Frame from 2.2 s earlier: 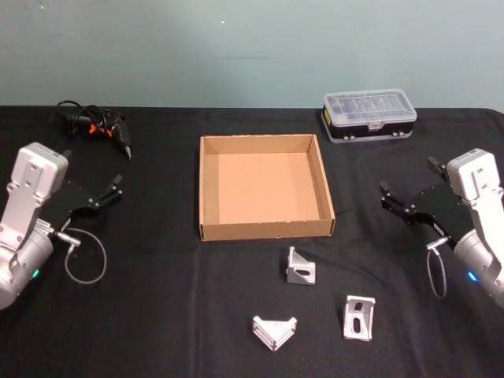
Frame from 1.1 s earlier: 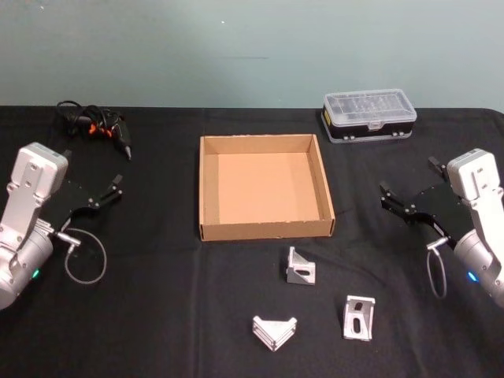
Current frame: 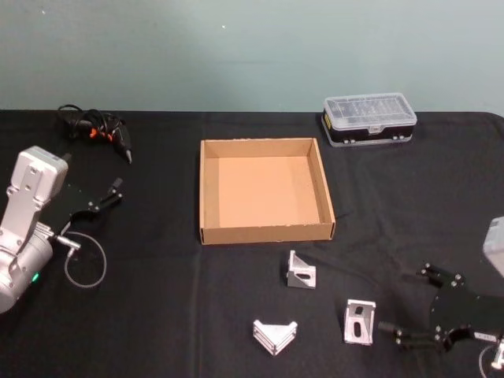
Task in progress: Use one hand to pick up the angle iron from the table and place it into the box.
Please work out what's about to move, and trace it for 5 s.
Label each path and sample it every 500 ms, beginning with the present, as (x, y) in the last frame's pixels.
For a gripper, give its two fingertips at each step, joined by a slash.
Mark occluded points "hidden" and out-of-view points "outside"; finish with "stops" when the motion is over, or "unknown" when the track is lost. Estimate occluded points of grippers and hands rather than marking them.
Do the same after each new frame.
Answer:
silver angle bracket: (359, 318) (359, 318) (359, 318) (359, 319) (356, 320) (344, 297) (305, 215) (283, 177) (276, 177) (275, 183) (275, 186)
robot's right gripper: (385, 326)/(405, 275) (360, 331)/(375, 281) (355, 331)/(370, 283) (358, 320)/(366, 292) (364, 309)/(366, 303) (354, 283)/(356, 279) (314, 193)/(316, 190) (292, 160)/(295, 157) (284, 157)/(287, 155) (277, 162)/(292, 150) (270, 169)/(299, 144)

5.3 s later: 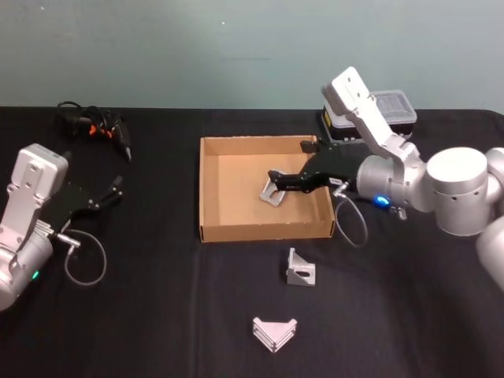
silver angle bracket: (300, 269) (300, 269) (300, 269) (300, 269) (300, 269) (300, 269) (300, 269) (297, 272) (294, 276) (292, 233) (290, 190)
robot's right gripper: (274, 177)/(304, 148) (295, 226)/(319, 188) (307, 307)/(321, 261) (295, 306)/(307, 261) (292, 295)/(306, 252) (283, 290)/(298, 249) (280, 289)/(295, 249) (283, 280)/(291, 257) (283, 270)/(291, 250) (269, 197)/(279, 177) (266, 155)/(278, 140)

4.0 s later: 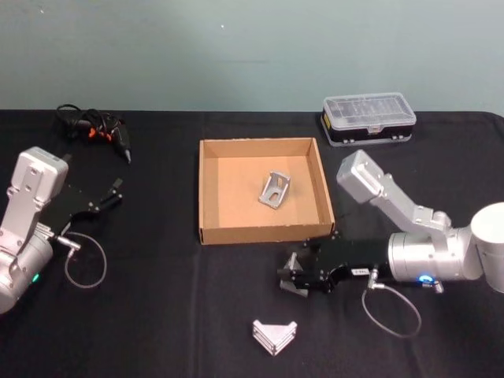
silver angle bracket: (294, 276) (292, 233) (290, 190) (288, 147) (294, 155) (296, 162) (293, 166) stops
robot's right gripper: (283, 270)/(291, 250) (269, 197)/(279, 177) (266, 155)/(278, 140) (277, 142)/(291, 129) (284, 149)/(298, 137) (280, 151)/(300, 134) (276, 156)/(306, 131) (273, 161)/(301, 132) (272, 236)/(294, 195) (287, 329)/(297, 274) (282, 373)/(284, 317)

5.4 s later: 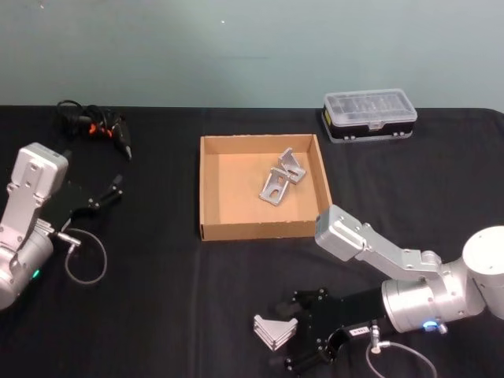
silver angle bracket: (274, 332) (274, 332) (275, 336) (275, 336) (264, 291) (246, 218) (233, 189) (233, 184) (237, 182) (240, 182) (242, 185)
robot's right gripper: (276, 366)/(281, 313) (274, 365)/(279, 314) (274, 353)/(277, 324) (276, 346)/(278, 330) (268, 312)/(270, 296) (246, 222)/(249, 210) (229, 196)/(234, 187) (230, 194)/(235, 184) (233, 190)/(239, 180) (235, 187)/(240, 176) (232, 192)/(242, 172)

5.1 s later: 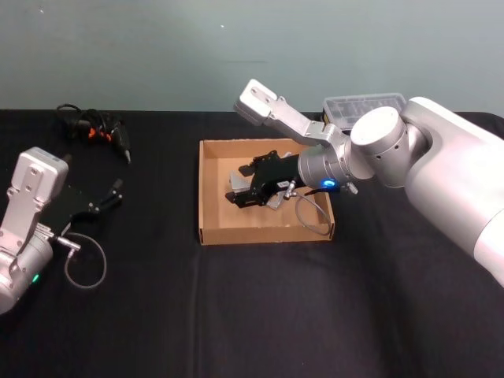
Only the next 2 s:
robot's right gripper: (232, 194)/(243, 171) (229, 201)/(247, 165) (246, 186)/(268, 151) (288, 175)/(323, 142) (302, 187)/(339, 156)

